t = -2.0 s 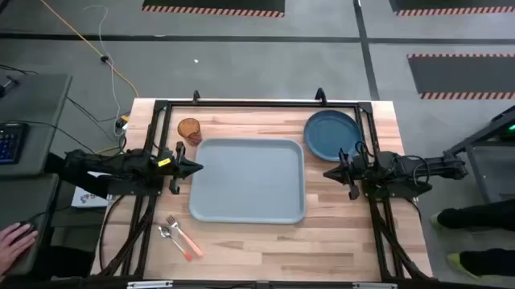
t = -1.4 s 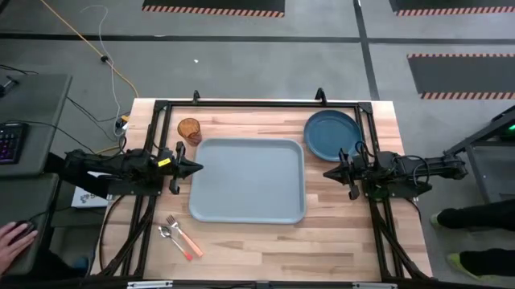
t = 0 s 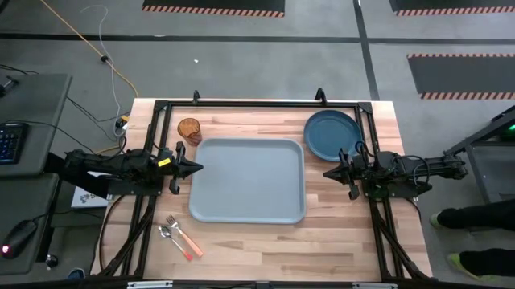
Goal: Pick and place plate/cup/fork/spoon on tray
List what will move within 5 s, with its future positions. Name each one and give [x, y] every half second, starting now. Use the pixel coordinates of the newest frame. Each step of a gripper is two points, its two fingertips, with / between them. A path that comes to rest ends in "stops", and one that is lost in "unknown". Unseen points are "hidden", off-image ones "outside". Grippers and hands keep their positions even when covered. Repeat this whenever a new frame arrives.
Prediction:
robot's left gripper: [203, 167]/[203, 167] [203, 167]/[203, 167] [203, 167]/[203, 167] [203, 167]/[203, 167] [203, 167]/[203, 167] [203, 167]/[203, 167] [202, 137]/[204, 140] [194, 129]/[202, 135] [195, 132]/[203, 138] [196, 134]/[199, 136] [210, 121]/[210, 121]

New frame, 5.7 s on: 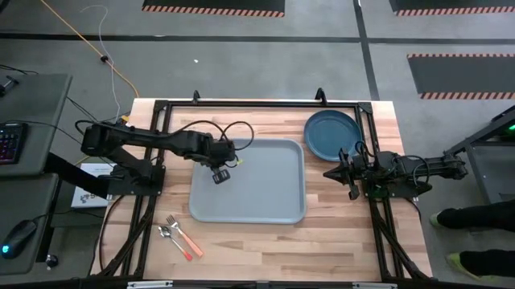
robot's left gripper: [219, 160]/[220, 160] [216, 160]/[216, 160] [216, 158]/[218, 162] [223, 140]/[227, 149] [233, 129]/[236, 139] stops
robot's right gripper: [324, 175]/[324, 175] [324, 175]/[324, 175] [324, 175]/[324, 175] [324, 175]/[324, 175] [324, 175]/[324, 175] [324, 175]/[324, 175] [326, 171]/[326, 171] [327, 143]/[327, 142] [318, 152]/[324, 146] [317, 159]/[323, 152] [320, 159]/[324, 154]

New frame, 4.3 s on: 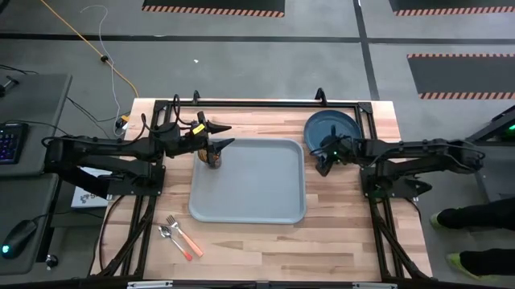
blue plate: [332, 136] [332, 136] [334, 133] [295, 153] [262, 171] [255, 175] stops
robot's left gripper: [232, 128]/[235, 139] [232, 128]/[235, 139] [232, 128]/[235, 139] [232, 128]/[235, 138] [232, 128]/[235, 138] [232, 128]/[235, 138] [232, 131]/[235, 141] [229, 146]/[228, 157] [213, 212]/[209, 223] [203, 235]/[197, 245] [195, 240]/[189, 250]
robot's right gripper: [316, 158]/[322, 151] [319, 160]/[325, 153] [320, 154]/[321, 153] [288, 158]/[288, 158] [271, 198]/[271, 198] [263, 203]/[263, 203] [264, 208]/[262, 202] [283, 196]/[282, 184] [297, 188]/[298, 176] stops

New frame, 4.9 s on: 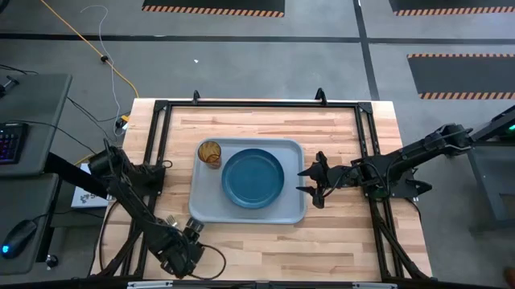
fork with peach handle: [185, 236] [185, 236] [203, 228] [221, 220] [241, 207] [261, 193] [267, 188] [269, 185] [278, 169] [283, 159] [282, 158]
robot's left gripper: [194, 242]/[188, 251] [195, 238]/[190, 245] [196, 243]/[195, 246] [230, 221]/[228, 224] [255, 190]/[253, 193] [269, 189]/[267, 192] [270, 187]/[267, 189] [270, 175]/[265, 183] [259, 149]/[258, 160] [264, 147]/[265, 163] [271, 153]/[271, 165]
robot's right gripper: [297, 188]/[298, 176] [297, 188]/[298, 176] [297, 189]/[298, 177] [296, 196]/[294, 184] [284, 199]/[280, 185] [270, 196]/[266, 182] [267, 196]/[264, 188] [271, 186]/[271, 186] [292, 160]/[292, 160] [284, 159]/[284, 159] [283, 157]/[283, 157]

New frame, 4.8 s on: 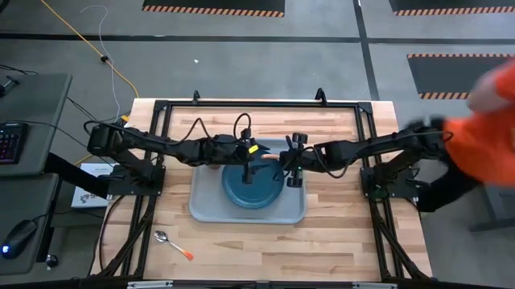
fork with peach handle: [282, 158] [281, 158] [280, 157] [268, 151] [264, 138] [273, 130] [286, 130] [289, 127] [296, 150] [302, 174] [300, 179]
robot's left gripper: [270, 150]/[271, 165] [271, 155]/[271, 160] [269, 155]/[269, 158] [256, 147]/[257, 150] [234, 132]/[235, 135] [254, 132]/[255, 134] [261, 133]/[262, 135] [260, 128]/[262, 134] [253, 129]/[255, 144] [246, 150]/[244, 166] [245, 159]/[242, 176]
robot's right gripper: [283, 158]/[283, 158] [283, 158]/[283, 157] [282, 160]/[283, 158] [289, 159]/[291, 149] [290, 162]/[293, 152] [288, 137]/[291, 127] [293, 126]/[297, 119] [297, 123]/[297, 123] [311, 122]/[311, 122] [295, 171]/[295, 171] [295, 172]/[295, 172]

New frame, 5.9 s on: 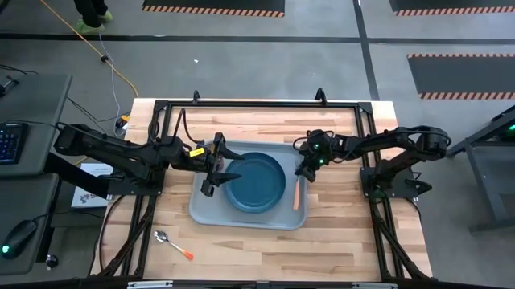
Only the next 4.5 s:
robot's left gripper: [245, 159]/[242, 175] [245, 159]/[242, 175] [245, 159]/[242, 175] [246, 163]/[244, 179] [242, 175]/[239, 190] [236, 183]/[233, 197] [235, 192]/[231, 207] [242, 206]/[235, 220] [216, 225]/[206, 236] [189, 242]/[182, 255]
robot's right gripper: [295, 174]/[296, 171] [295, 171]/[297, 166] [300, 165]/[302, 160] [289, 166]/[289, 159] [287, 161]/[287, 153] stops

